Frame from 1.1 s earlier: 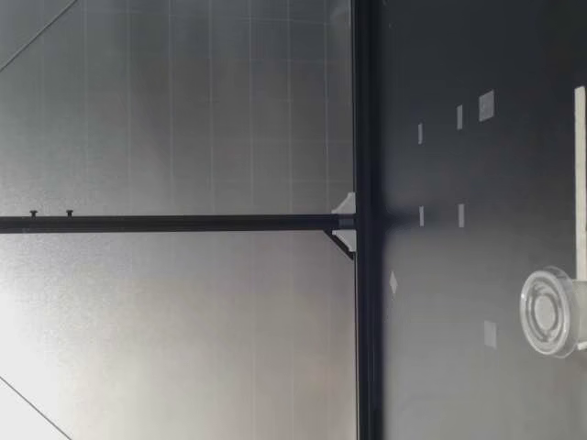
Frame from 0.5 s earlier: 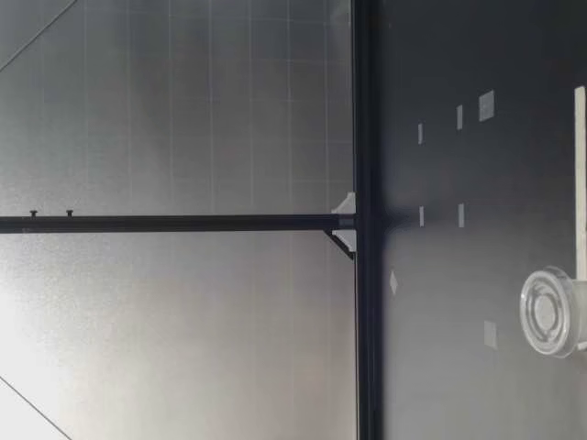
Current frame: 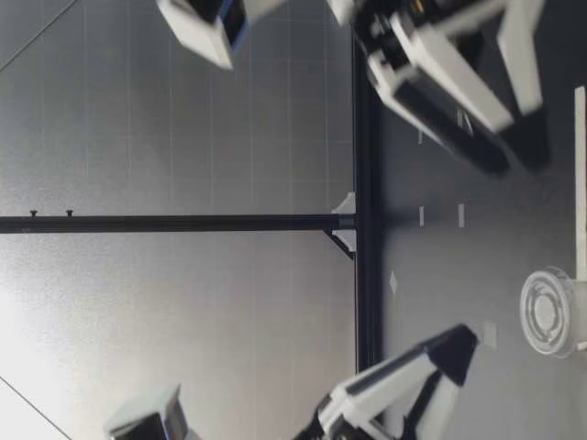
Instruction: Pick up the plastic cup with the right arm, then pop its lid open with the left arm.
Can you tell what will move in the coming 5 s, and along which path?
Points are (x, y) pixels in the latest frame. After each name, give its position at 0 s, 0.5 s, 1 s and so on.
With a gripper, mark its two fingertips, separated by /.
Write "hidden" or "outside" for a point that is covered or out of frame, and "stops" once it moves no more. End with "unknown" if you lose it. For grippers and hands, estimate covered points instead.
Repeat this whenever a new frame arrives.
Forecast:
translucent plastic cup: (563, 313) (563, 313) (563, 313) (565, 312) (568, 311) (570, 312) (567, 321) (555, 287) (377, 216) (296, 234) (319, 252)
clear plastic lid: (548, 312) (548, 312) (548, 312) (551, 315) (559, 324) (565, 332) (563, 340) (548, 304) (356, 224) (272, 240) (296, 256)
robot's left gripper: (456, 343)/(456, 343) (488, 341)/(488, 341) (510, 352)/(510, 352) (524, 355)/(524, 355) (534, 353)/(534, 353) (541, 356)/(541, 356) (539, 354)/(540, 354) (537, 362)/(538, 362) (377, 352)/(369, 352) (362, 318)/(219, 328) (342, 307)/(186, 325)
robot's right gripper: (519, 157)/(475, 166) (558, 237)/(507, 231) (577, 255)/(523, 246) outside/(538, 252) outside/(539, 266) outside/(545, 270) outside/(561, 284) outside/(566, 273) (371, 184)/(364, 190) (324, 221)/(315, 227) (349, 242)/(338, 243)

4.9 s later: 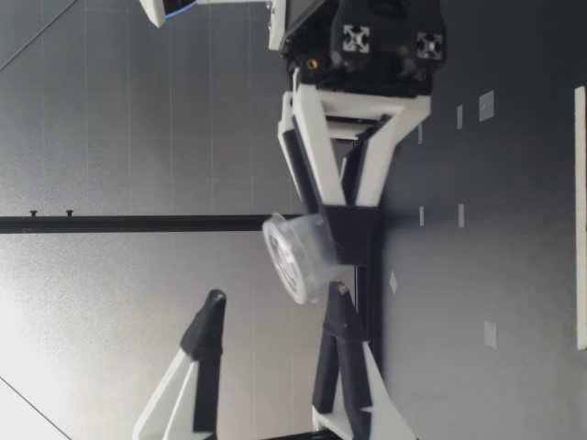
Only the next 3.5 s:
translucent plastic cup: (308, 254) (363, 242) (323, 209) (282, 176) (276, 170) (269, 179) stops
clear plastic lid: (286, 259) (335, 245) hidden hidden hidden hidden hidden hidden
robot's left gripper: (343, 307)/(187, 324) (343, 309)/(188, 327) (325, 307)/(223, 328) (252, 312)/(268, 348) (261, 315)/(284, 353) (285, 316)/(316, 356) stops
robot's right gripper: (333, 238)/(324, 240) (407, 236)/(395, 238) (407, 175)/(398, 187) (295, 153)/(296, 167) (299, 161)/(299, 173) (294, 171)/(294, 182) stops

